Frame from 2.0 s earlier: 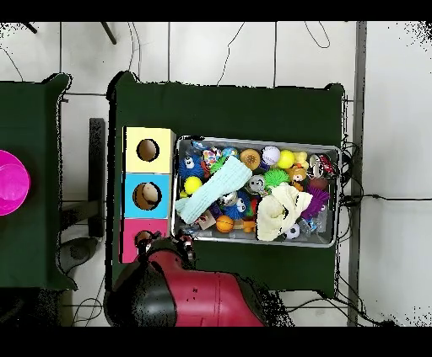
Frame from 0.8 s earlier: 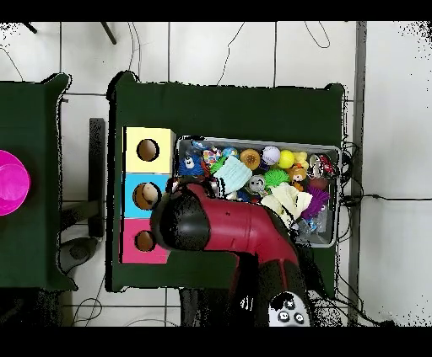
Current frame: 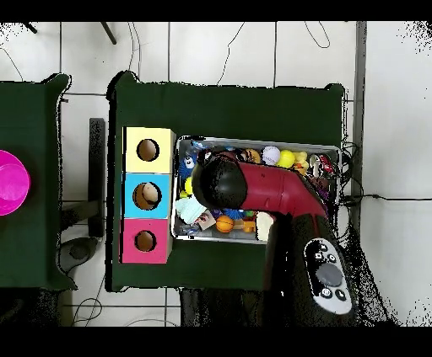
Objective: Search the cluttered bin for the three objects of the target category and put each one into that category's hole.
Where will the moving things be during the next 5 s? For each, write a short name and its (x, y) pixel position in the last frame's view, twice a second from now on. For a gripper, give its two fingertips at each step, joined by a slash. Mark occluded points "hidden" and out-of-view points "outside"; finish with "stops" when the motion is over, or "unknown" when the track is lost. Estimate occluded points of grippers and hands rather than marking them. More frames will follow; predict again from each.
gripper: (218, 151)/(233, 151) (211, 142)/(226, 141) (206, 134)/(220, 132) (204, 137)/(217, 135) (203, 140)/(216, 138) (203, 140)/(216, 138) (203, 139)/(216, 138) (202, 139)/(216, 138) (201, 139)/(214, 137) (192, 139)/(205, 138) (182, 143)/(195, 142)

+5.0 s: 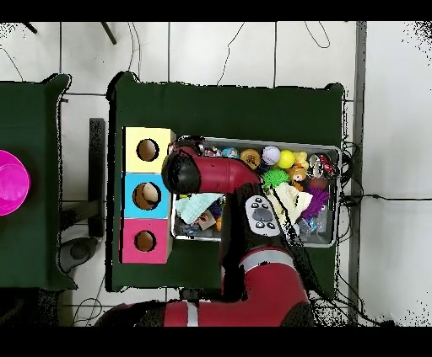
gripper: (182, 143)/(195, 142) (186, 148)/(199, 146) (200, 152)/(212, 150) (205, 155)/(217, 154) (205, 151)/(217, 150) (204, 151)/(216, 150) (198, 149)/(210, 149) (193, 148)/(206, 147) (193, 149)/(206, 147) (192, 151)/(205, 149) (198, 152)/(206, 151)

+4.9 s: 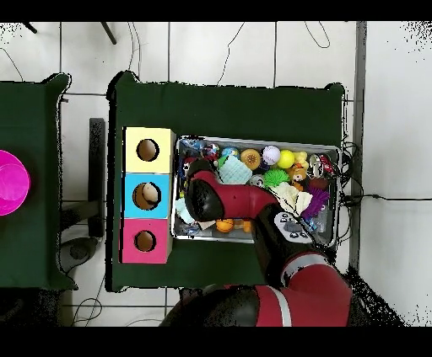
gripper: (195, 152)/(206, 150) (202, 154)/(202, 154) (201, 156)/(202, 156) (201, 155)/(201, 155) (201, 152)/(201, 152) (207, 157)/(207, 157) (215, 162)/(215, 162) (216, 157)/(216, 157) (201, 153)/(215, 151) (198, 148)/(212, 147) (198, 138)/(211, 137)

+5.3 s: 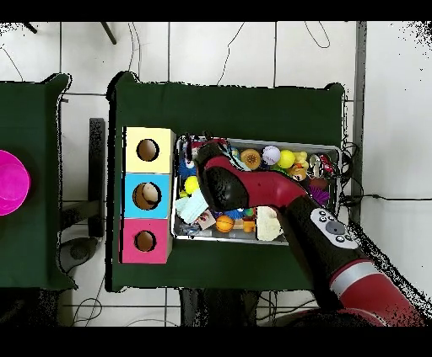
gripper: (193, 134)/(206, 132) (183, 135)/(196, 133) (182, 139)/(195, 136) (184, 137)/(196, 134) (188, 133)/(200, 129) (187, 141)/(199, 136) (187, 143)/(199, 138) (188, 143)/(200, 137) (201, 139)/(213, 134) (215, 136)/(228, 132) (218, 141)/(231, 137)

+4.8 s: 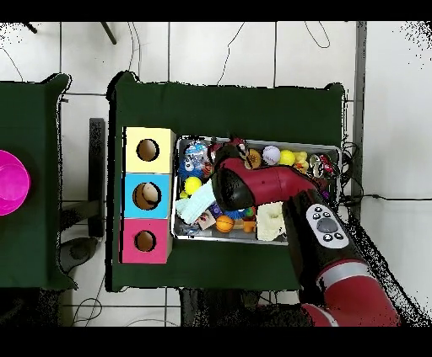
gripper: (219, 137)/(232, 133) (218, 139)/(230, 136) (208, 143)/(221, 141) (191, 154)/(203, 151) (192, 153)/(204, 151) (193, 158)/(206, 155) (194, 159)/(206, 155) (196, 159)/(208, 155) (199, 158)/(211, 154) (206, 156)/(218, 153) (205, 153)/(217, 151)

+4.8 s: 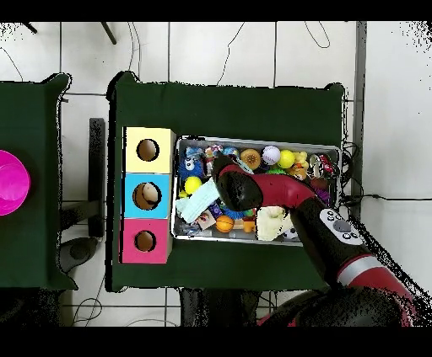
gripper: (207, 154)/(219, 152) (199, 152)/(211, 150) (185, 156)/(197, 155) (182, 160)/(194, 157) (182, 160)/(194, 156) (182, 160)/(194, 156) (186, 160)/(198, 157) (199, 163)/(212, 160) (202, 164)/(214, 161) (202, 160)/(211, 158) (202, 161)/(208, 160)

